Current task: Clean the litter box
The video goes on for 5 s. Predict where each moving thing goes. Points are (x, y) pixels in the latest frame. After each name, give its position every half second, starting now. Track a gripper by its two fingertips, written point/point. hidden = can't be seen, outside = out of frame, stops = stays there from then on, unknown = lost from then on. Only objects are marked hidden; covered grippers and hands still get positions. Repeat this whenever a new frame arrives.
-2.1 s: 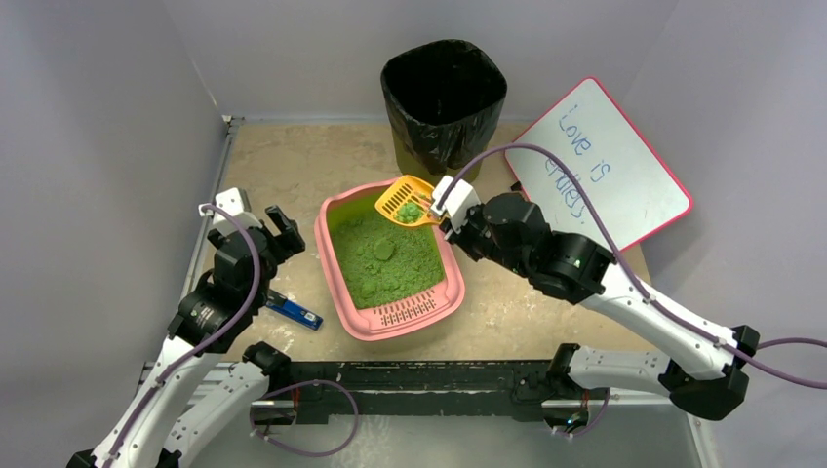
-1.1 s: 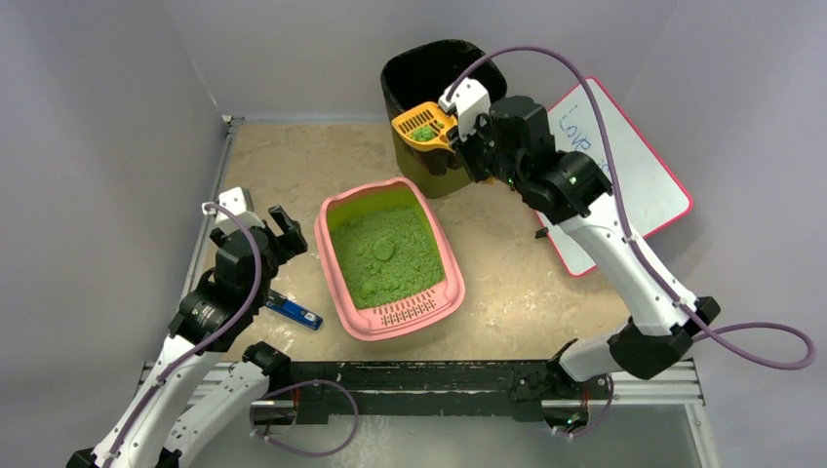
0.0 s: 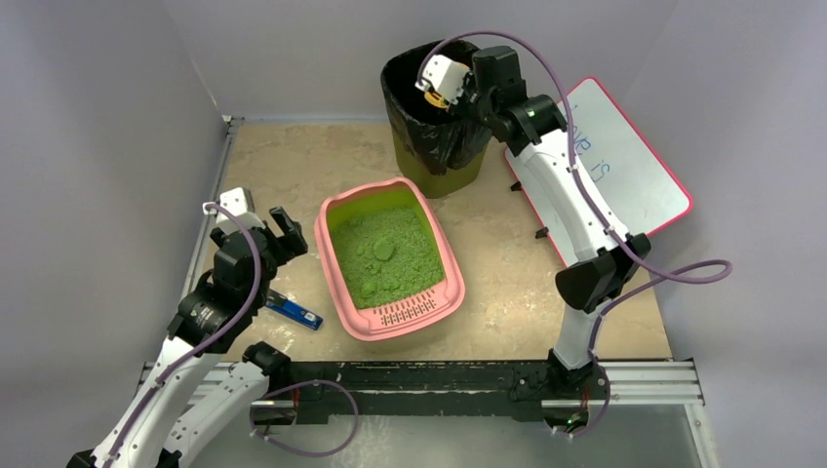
yellow slotted litter scoop: (448, 91) (466, 70) (467, 72) (469, 71) (470, 70) (468, 73) (466, 70) (465, 71) (481, 64) (485, 80) (473, 136)
robot's right gripper: (478, 101)/(482, 94) (487, 79)/(488, 71) (487, 81)/(486, 73) (492, 81)/(491, 73) (491, 85)/(489, 78) (491, 79)/(489, 73) (486, 79)/(483, 73) (484, 84)/(481, 78) (508, 80)/(510, 72) (515, 107)/(522, 100) (501, 170)/(508, 166)

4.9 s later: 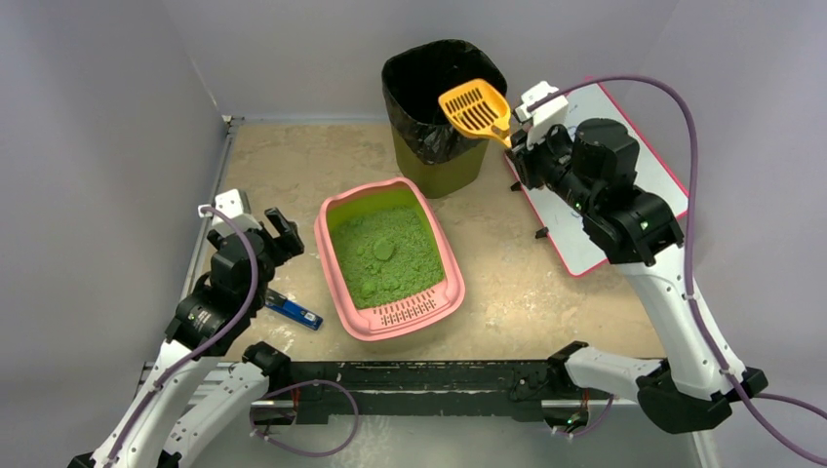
yellow slotted litter scoop: (483, 115) (445, 191) (426, 240) (414, 274) (411, 275) (407, 273) (401, 270) (397, 270) (401, 268) (403, 258) (401, 245)
green litter clump: (384, 249) (384, 249) (384, 249) (384, 249) (384, 249) (384, 249) hidden hidden (386, 251) (390, 243) (384, 231)
robot's left gripper: (258, 235)/(293, 223) (257, 237)/(290, 224) (248, 237)/(282, 223) (242, 238)/(275, 222) stops
robot's right gripper: (509, 147)/(516, 142) (472, 214)/(478, 210) (440, 251)/(445, 245) (433, 280)/(437, 274) (429, 275)/(432, 269) (424, 271)/(427, 265) (423, 275)/(426, 269) (417, 272)/(420, 266) (423, 273)/(427, 267) (430, 272)/(434, 266) (427, 267)/(432, 261)

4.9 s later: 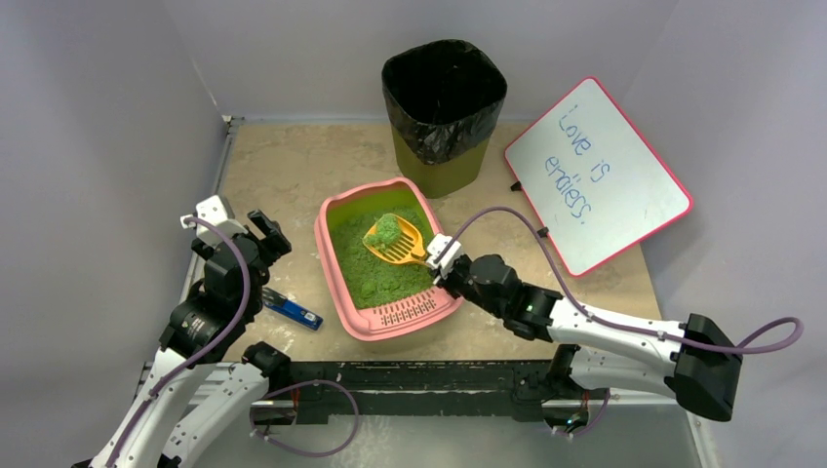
yellow slotted litter scoop: (402, 246) (394, 243) (386, 240) (394, 233) (409, 223) (403, 235) (385, 244) (383, 228) (387, 219) (399, 215) (405, 201)
green litter clump: (385, 231) (379, 229) (371, 226) (381, 220) (398, 212) (391, 225) (375, 235) (374, 218) (378, 209) (390, 206) (397, 194)
robot's right gripper: (428, 266)/(432, 260) (420, 269)/(424, 264) (412, 269)/(416, 265) (425, 257)/(430, 250) (442, 244)/(445, 237) (431, 260)/(436, 255) (411, 267)/(416, 263) (415, 254)/(419, 247) (423, 241)/(426, 235) (433, 247)/(437, 240) (432, 232)/(436, 225)

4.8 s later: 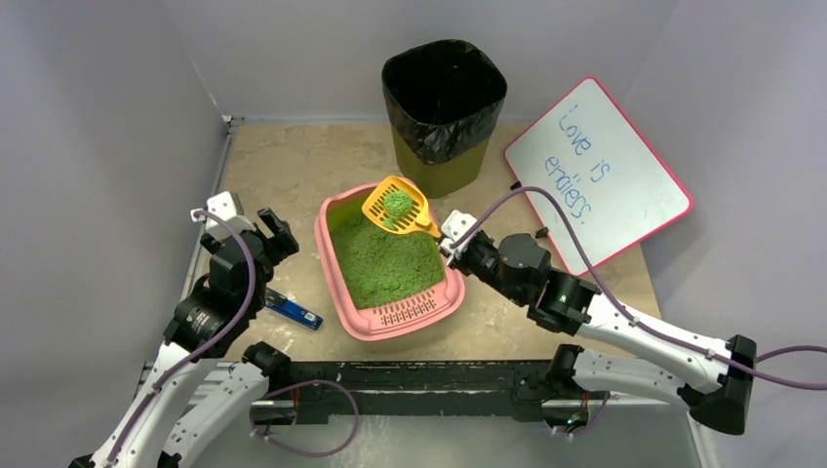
yellow slotted litter scoop: (406, 212) (405, 186) (419, 149) (453, 105) (470, 89) (467, 97) (474, 92) (475, 82) (475, 73) stops
green litter clump: (397, 204) (398, 178) (414, 142) (449, 99) (467, 81) hidden hidden hidden (461, 85) (462, 87) (451, 93)
robot's right gripper: (434, 235)/(439, 229) (431, 219)/(436, 212) (445, 179)/(451, 172) (476, 124)/(483, 118) (492, 102)/(497, 96) (488, 109)/(492, 103) (491, 108)/(493, 100) (489, 100)/(490, 93) (495, 84)/(494, 77) stops

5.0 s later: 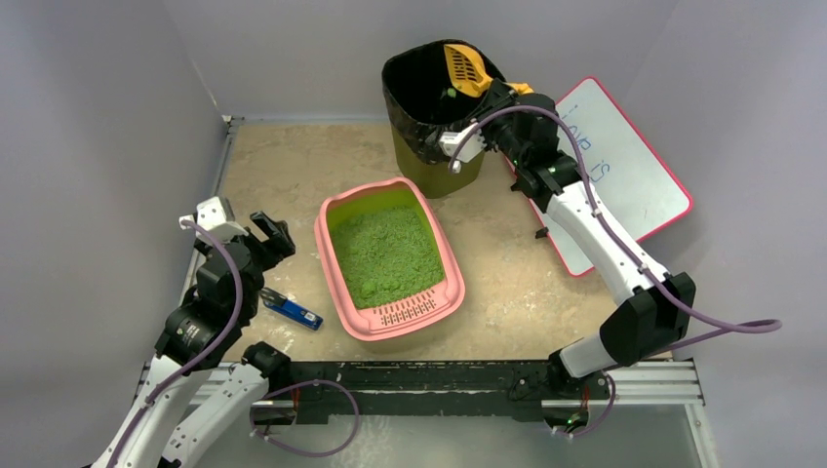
yellow slotted litter scoop: (476, 74) (484, 85) (493, 97) (501, 108) (490, 183) (481, 205) (471, 225) (462, 246) (434, 273) (410, 288) (404, 280)
robot's left gripper: (249, 236)/(283, 221) (249, 236)/(283, 221) (250, 236)/(284, 222) (265, 233)/(291, 223) (293, 220)/(314, 213) (315, 226)/(329, 221) (325, 229)/(332, 228) (332, 230)/(339, 230) (332, 233)/(352, 230) (301, 224)/(327, 216) (264, 234)/(293, 223)
robot's right gripper: (495, 88)/(493, 82) (498, 85)/(496, 79) (514, 95)/(518, 88) (525, 139)/(533, 134) (516, 212)/(523, 207) (496, 241)/(501, 237) (492, 250)/(497, 247) (485, 260)/(490, 257) (455, 280)/(460, 276) (430, 290)/(434, 285) (428, 289)/(432, 284)

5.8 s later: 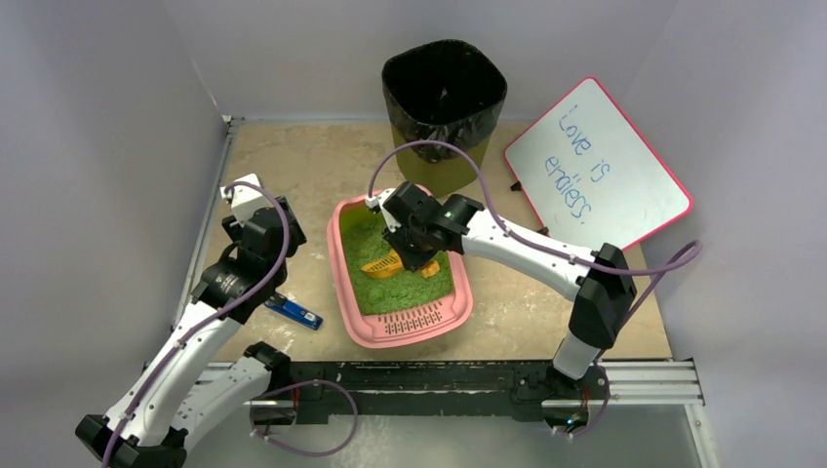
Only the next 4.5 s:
yellow slotted litter scoop: (394, 266) (387, 270) (389, 265) (396, 259) (388, 255) (383, 249) (395, 238) (392, 239) (406, 236) (410, 224)
robot's right gripper: (407, 264)/(412, 259) (399, 269)/(404, 265) (398, 266)/(404, 262) (413, 262)/(418, 258) (403, 259)/(408, 254) (396, 254)/(401, 250) (408, 243)/(413, 240) (404, 246)/(409, 242) (426, 249)/(431, 245) (434, 249)/(439, 243)

